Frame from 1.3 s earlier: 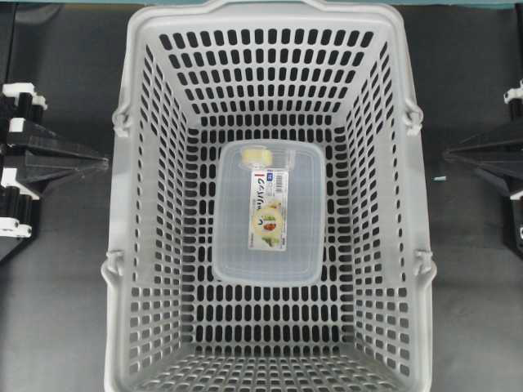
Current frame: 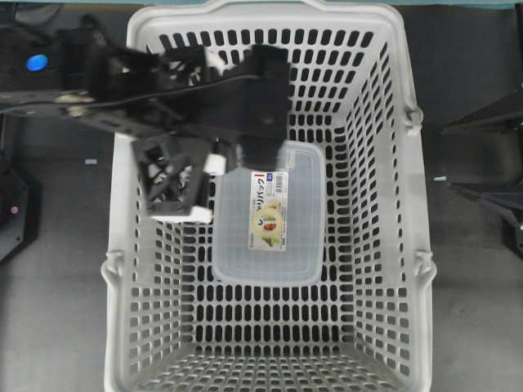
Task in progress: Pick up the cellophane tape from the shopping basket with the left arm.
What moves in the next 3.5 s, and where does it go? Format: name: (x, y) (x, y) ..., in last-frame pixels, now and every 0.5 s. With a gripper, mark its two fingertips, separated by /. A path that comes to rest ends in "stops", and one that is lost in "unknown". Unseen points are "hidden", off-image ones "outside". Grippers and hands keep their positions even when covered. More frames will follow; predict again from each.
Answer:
yellowish cellophane tape roll: (267, 221) hidden hidden hidden hidden hidden hidden (268, 198)
robot's left gripper: (235, 155)/(234, 161) (264, 133)/(261, 172) (282, 167)/(273, 233) (277, 188)/(270, 248) (272, 195)/(265, 251) (276, 199)/(269, 250) (276, 204)/(271, 238) (275, 175)/(270, 218)
robot's right gripper: (474, 191)/(469, 115) (479, 191)/(473, 115) (486, 188)/(480, 111) stops

